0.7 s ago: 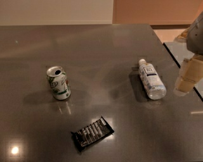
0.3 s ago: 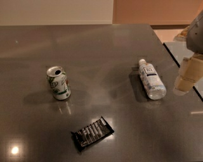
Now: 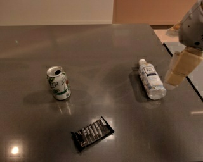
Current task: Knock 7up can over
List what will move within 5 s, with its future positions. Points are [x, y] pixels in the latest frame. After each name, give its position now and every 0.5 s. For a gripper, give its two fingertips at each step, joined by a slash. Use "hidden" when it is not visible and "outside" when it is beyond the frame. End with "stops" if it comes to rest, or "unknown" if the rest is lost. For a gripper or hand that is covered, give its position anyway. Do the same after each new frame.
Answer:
7up soda can: [59, 83] [59, 83] [59, 83] [59, 83] [59, 83] [59, 83] [58, 83] [59, 82] [61, 79] [67, 75] [79, 73]
robot gripper: [169, 87]/[167, 34] [141, 81]/[145, 30] [113, 81]/[120, 34] [82, 86]/[90, 41] [64, 90]/[73, 47] [53, 93]/[61, 52] [48, 97]/[55, 57] [48, 92]/[52, 66] [50, 86]/[53, 67] [55, 80]/[58, 63] [67, 78]/[69, 61]

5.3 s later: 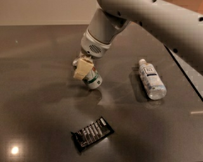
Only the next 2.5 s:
7up soda can: [88, 73] [96, 75] [100, 76] [101, 77] [92, 82] [84, 86]
robot gripper: [77, 78]/[77, 61] [86, 80]/[86, 64] [91, 82]/[91, 65] [92, 83]/[92, 66] [92, 87]/[91, 61] [91, 92]/[91, 55]

